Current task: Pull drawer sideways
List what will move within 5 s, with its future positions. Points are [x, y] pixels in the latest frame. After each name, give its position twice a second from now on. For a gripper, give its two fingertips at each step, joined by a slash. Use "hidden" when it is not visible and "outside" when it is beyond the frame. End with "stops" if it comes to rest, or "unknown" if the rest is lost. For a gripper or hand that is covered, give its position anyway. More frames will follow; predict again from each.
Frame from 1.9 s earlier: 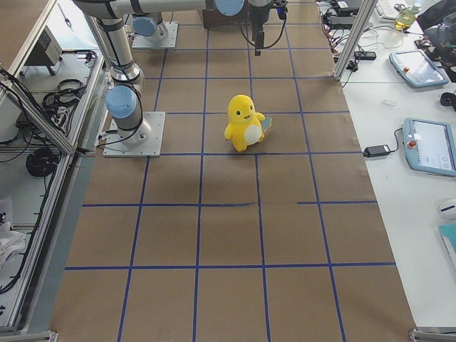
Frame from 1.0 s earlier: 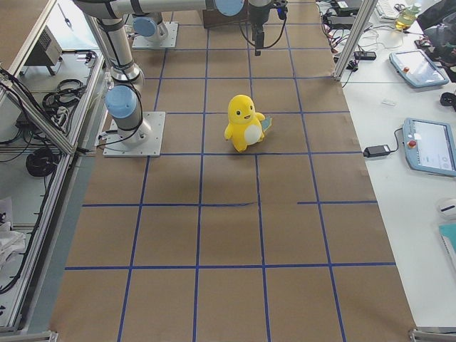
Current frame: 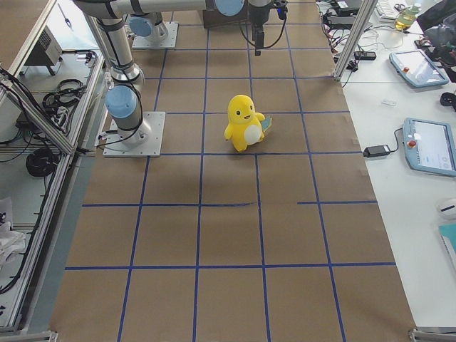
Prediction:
robot's left gripper: outside outside/[251, 2] outside/[246, 7] outside/[244, 6] outside outside/[243, 2] outside/[243, 5] outside/[242, 4] outside/[239, 6] stops

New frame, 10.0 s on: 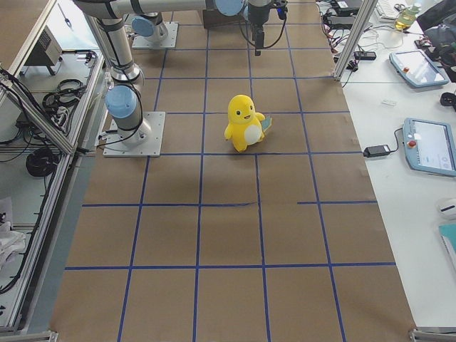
robot's left gripper: outside/[237, 1] outside/[238, 0] outside/[238, 1] outside/[239, 2] outside/[239, 2] outside/[239, 3] outside/[242, 4] [244, 3]/[243, 5] [244, 3]/[243, 6] outside/[240, 13] outside/[238, 13]

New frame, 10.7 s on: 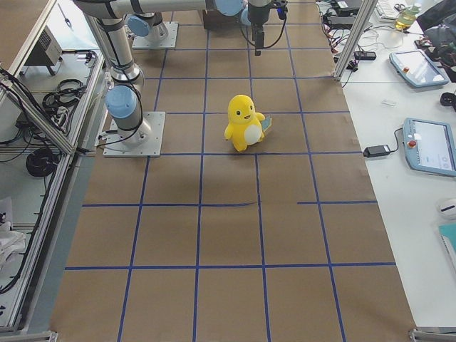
robot's left gripper: [238, 4]/[238, 8] [239, 4]/[239, 8] [241, 5]/[240, 9] [241, 6]/[240, 10] [240, 8]/[240, 12] [241, 8]/[240, 12] [242, 3]/[240, 16] [244, 2]/[242, 19] outside/[241, 11] outside outside

